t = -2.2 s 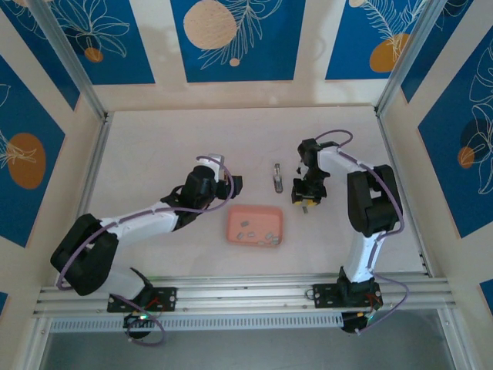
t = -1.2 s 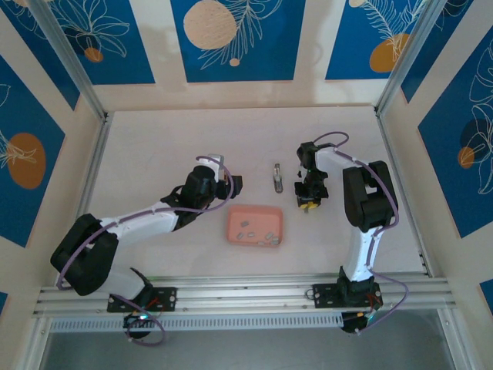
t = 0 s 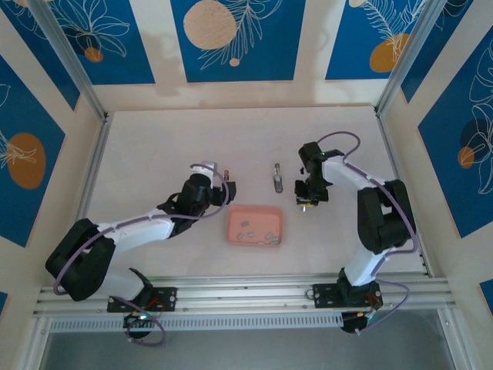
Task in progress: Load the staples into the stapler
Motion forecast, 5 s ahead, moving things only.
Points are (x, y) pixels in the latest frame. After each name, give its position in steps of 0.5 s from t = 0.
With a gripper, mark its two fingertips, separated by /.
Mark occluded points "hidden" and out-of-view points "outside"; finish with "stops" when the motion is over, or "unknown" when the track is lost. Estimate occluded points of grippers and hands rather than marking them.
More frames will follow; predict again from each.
silver staple strip: (303, 208) (288, 190) (280, 181) (277, 180) (277, 181) (278, 182) (278, 183) (278, 183) (278, 183) (278, 183) hidden
robot's left gripper: (209, 181)/(231, 183) (206, 183)/(227, 185) (204, 184)/(226, 186) (204, 184)/(226, 187) (204, 184)/(226, 187) (204, 184)/(226, 187) (204, 185)/(226, 187) (204, 185)/(226, 187) (204, 185)/(226, 187) (202, 188)/(223, 189) (191, 204)/(213, 202)
robot's right gripper: (302, 204)/(306, 204) (288, 185)/(291, 186) (280, 177)/(283, 177) (277, 177)/(279, 177) (277, 178)/(280, 178) (278, 178)/(280, 178) (278, 179)/(280, 179) (276, 181)/(281, 180) (278, 175)/(286, 174) (275, 189)/(285, 188) (254, 204)/(259, 193)

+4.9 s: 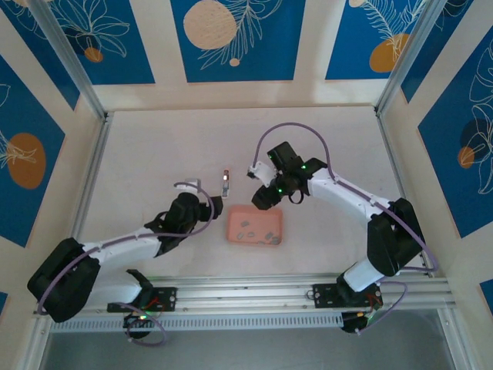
robot's left gripper: (194, 198)/(217, 197) (179, 208)/(201, 202) (172, 211)/(195, 204) (171, 211)/(194, 204) (172, 212)/(195, 206) (174, 210)/(197, 205) (191, 193)/(214, 191) (211, 180)/(231, 178) (217, 186)/(236, 183) (220, 191)/(238, 187) (223, 190)/(242, 186)
robot's right gripper: (256, 202)/(263, 193) (246, 212)/(245, 200) (242, 224)/(238, 215) (244, 225)/(240, 217) (245, 225)/(242, 220) (244, 222)/(243, 219) (246, 197)/(246, 194) (258, 193)/(260, 190) (261, 189)/(263, 186) stops

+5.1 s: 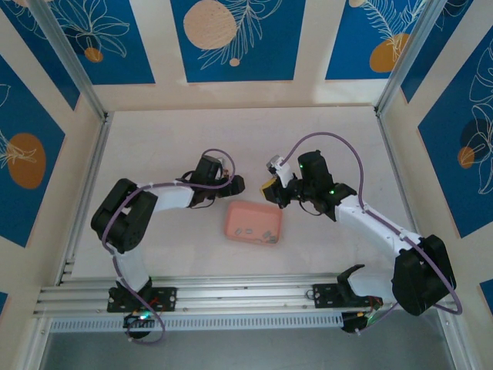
robot's left gripper: (224, 190)/(242, 186) (228, 189)/(246, 186) (205, 191)/(225, 188) (183, 193)/(206, 191) (179, 193)/(202, 190) (179, 194)/(202, 190) (179, 194)/(202, 190) (179, 194)/(202, 191) (179, 194)/(203, 191) (179, 194)/(202, 191) (184, 193)/(207, 190)
robot's right gripper: (262, 190)/(263, 188) (262, 187)/(263, 186) (258, 179)/(260, 178) (239, 172)/(241, 171) (234, 175)/(236, 174) (231, 180)/(232, 179) (230, 183)/(232, 182) (231, 185)/(233, 184) (232, 186)/(234, 185) (233, 186)/(235, 185) (259, 182)/(262, 182)

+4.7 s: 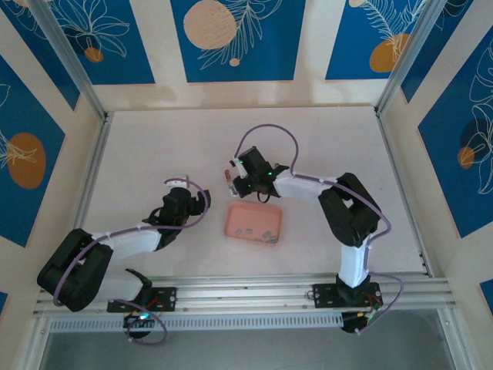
silver staple strip: hidden hidden (300, 210) (300, 211) (300, 211) (300, 211) (300, 211) (297, 207) (289, 197) hidden hidden
robot's left gripper: (180, 195)/(203, 192) (187, 192)/(210, 190) (193, 186)/(215, 185) (193, 185)/(215, 184) (198, 184)/(220, 184) (198, 183)/(220, 184) (198, 183)/(220, 184) (198, 183)/(220, 184) (197, 185)/(218, 185) (189, 191)/(212, 189) (179, 197)/(202, 193)
robot's right gripper: (238, 183)/(240, 182) (279, 192)/(282, 191) (300, 206)/(303, 207) (296, 203)/(303, 204) (301, 199)/(308, 201) (294, 208)/(302, 209) (296, 209)/(303, 210) (298, 210)/(302, 210) (294, 204)/(297, 204) (262, 180)/(266, 180) (238, 184)/(241, 182)

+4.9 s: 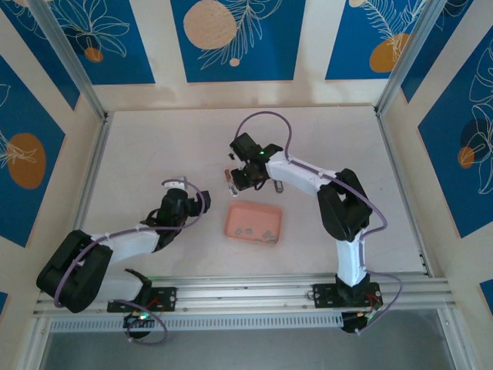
robot's right gripper: (240, 183)/(244, 182) (232, 185)/(235, 183) (232, 186)/(235, 184) (232, 187)/(234, 185) (232, 188)/(235, 186) (231, 183)/(234, 182) (231, 184)/(233, 182) (231, 185)/(234, 184) (231, 185)/(234, 184) (232, 189)/(235, 187) (238, 186)/(240, 185)

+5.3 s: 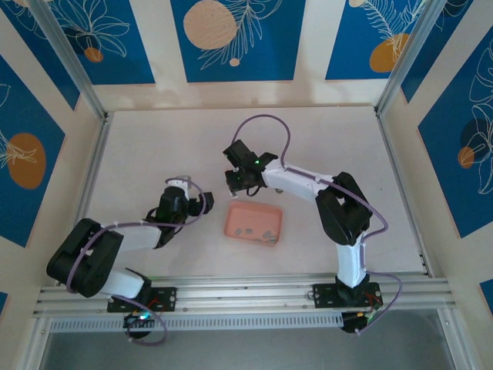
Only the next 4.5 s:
robot's left gripper: (187, 196)/(208, 194) (190, 194)/(211, 192) (190, 194)/(211, 192) (189, 193)/(210, 192) (189, 193)/(210, 192) (188, 193)/(209, 191) (187, 192)/(209, 191) (196, 185)/(214, 184) (214, 167)/(229, 171) (225, 170)/(235, 174)
robot's right gripper: (234, 182)/(237, 182) (234, 187)/(237, 186) (233, 189)/(236, 188) (232, 188)/(235, 187) (232, 189)/(235, 188) (230, 182)/(233, 182) (228, 180)/(231, 179) (234, 183)/(237, 182) (251, 182)/(254, 182) (257, 182)/(260, 182)

